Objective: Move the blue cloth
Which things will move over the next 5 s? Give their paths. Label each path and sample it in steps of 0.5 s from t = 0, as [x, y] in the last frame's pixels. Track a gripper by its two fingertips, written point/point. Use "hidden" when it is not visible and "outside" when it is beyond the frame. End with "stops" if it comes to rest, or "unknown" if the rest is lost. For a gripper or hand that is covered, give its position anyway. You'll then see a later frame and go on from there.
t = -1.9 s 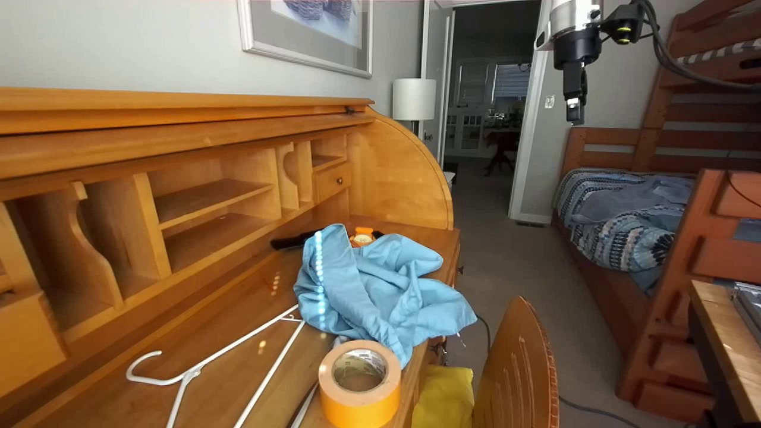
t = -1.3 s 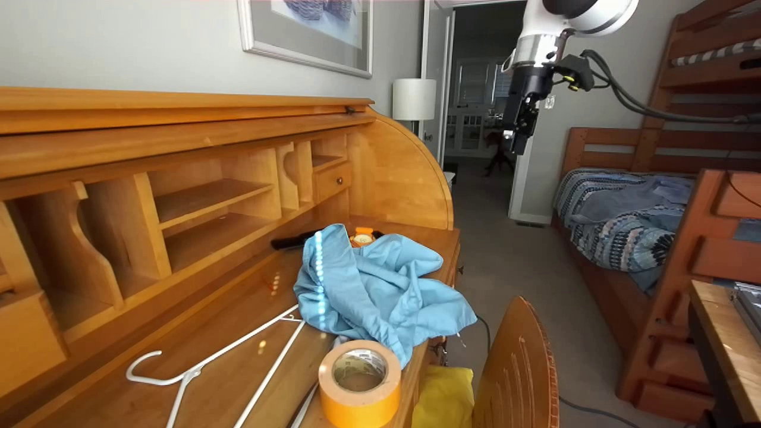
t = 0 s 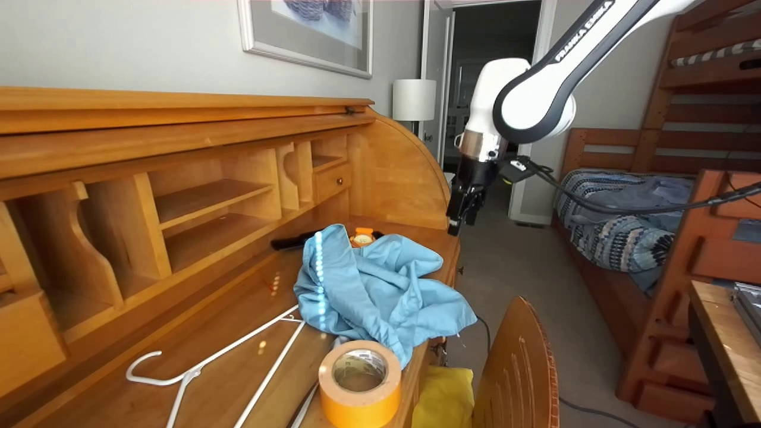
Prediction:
blue cloth: [377, 291] [377, 291] [377, 291] [377, 291] [377, 291] [377, 291] [377, 291] [376, 291] [369, 287] [369, 279] [378, 270]
gripper: [469, 225]/[453, 234] [458, 254]/[441, 266] [447, 236]/[424, 244] [447, 238]/[424, 247] [440, 239]/[427, 250] [435, 252]/[428, 262] [430, 262]/[426, 268] [426, 265]/[425, 266] [389, 251]/[389, 251] [386, 210]/[386, 210] [412, 200]/[411, 200]

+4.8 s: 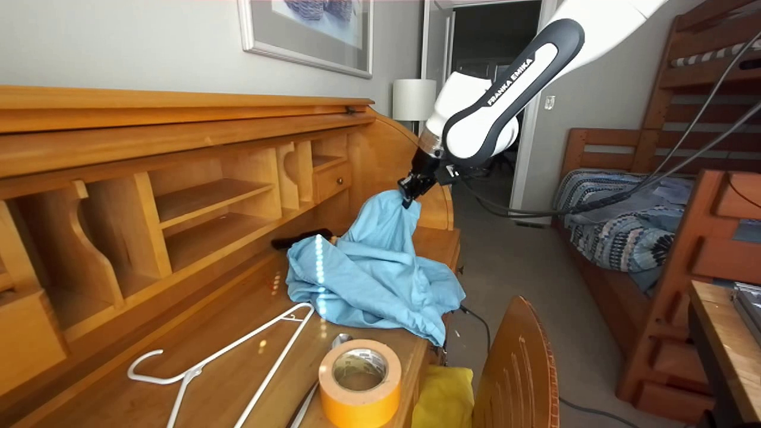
gripper: [406, 206]/[406, 206] [418, 195]/[417, 195] [419, 203]/[412, 203] [418, 217]/[397, 221] [401, 222]/[380, 229] [398, 237]/[384, 246] [410, 262]/[401, 271] [413, 263]/[403, 271] [394, 257]/[383, 266] [386, 285]/[378, 293] [381, 294]/[379, 297]

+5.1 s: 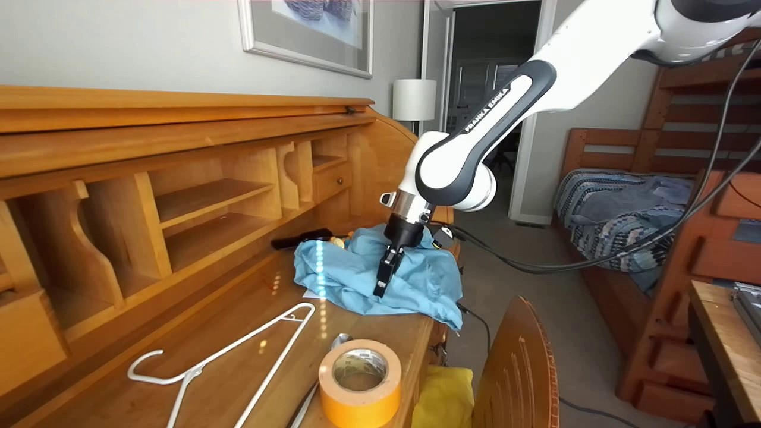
blue cloth: [384, 273] [381, 280] [382, 290] [382, 302] [381, 303] [381, 303] [380, 303] [380, 304] [378, 297] [374, 285] [371, 282]
gripper: [380, 295]/[379, 297] [360, 296]/[360, 296] [344, 315]/[344, 316] [338, 336]/[340, 339] [342, 298]/[353, 318] [371, 249]/[372, 273] [396, 254]/[388, 276] [412, 289]/[400, 300] [405, 295]/[400, 297] [365, 250]/[364, 250] [339, 230]/[338, 231]

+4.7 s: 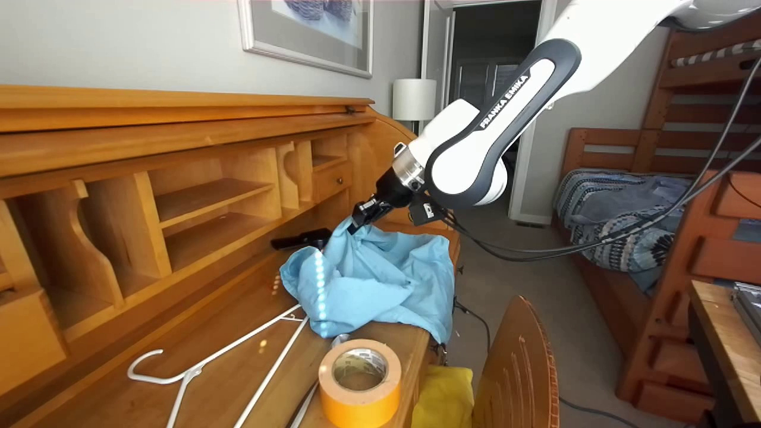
gripper: [351, 232]/[350, 233] [333, 241]/[329, 243] [358, 236]/[341, 242] [370, 233]/[348, 235] [416, 261]/[397, 264] [425, 281]/[401, 282] [414, 281]/[386, 279] [414, 285]/[384, 280] [403, 302]/[384, 300] [392, 307]/[390, 306] [362, 307]/[362, 307]

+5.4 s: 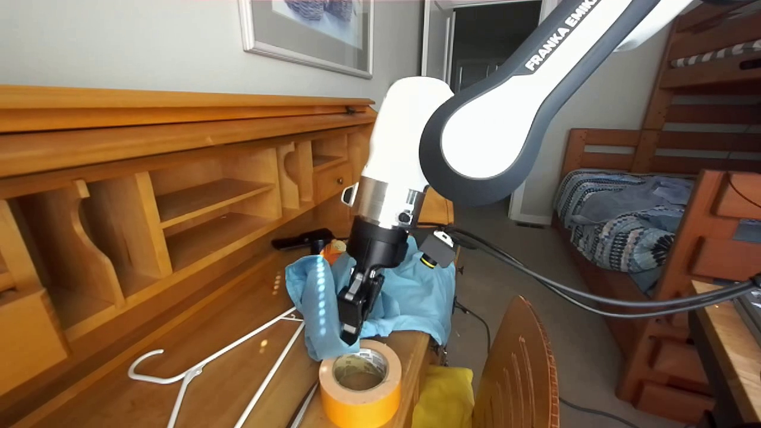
gripper: [348, 344]/[347, 345] [358, 314]/[352, 332] [391, 275]/[377, 295] [393, 291]/[384, 311] [376, 310]/[386, 332] [352, 301]/[379, 318] [342, 245]/[349, 259] [375, 249]/[366, 262] [396, 259]/[375, 267] [389, 274]/[372, 278] [381, 279]/[375, 280]

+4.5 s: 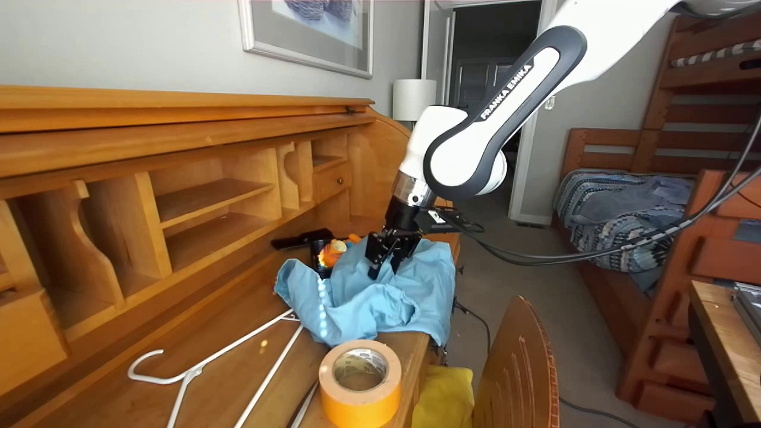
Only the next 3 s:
blue cloth: [375, 292] [375, 292] [370, 289] [366, 285] [362, 284] [358, 285] [354, 286]
gripper: [390, 273]/[372, 277] [381, 279]/[375, 280] [360, 264]/[359, 264] [324, 242]/[323, 242] [292, 224]/[291, 224] [293, 231]/[280, 223] [301, 239]/[271, 220]

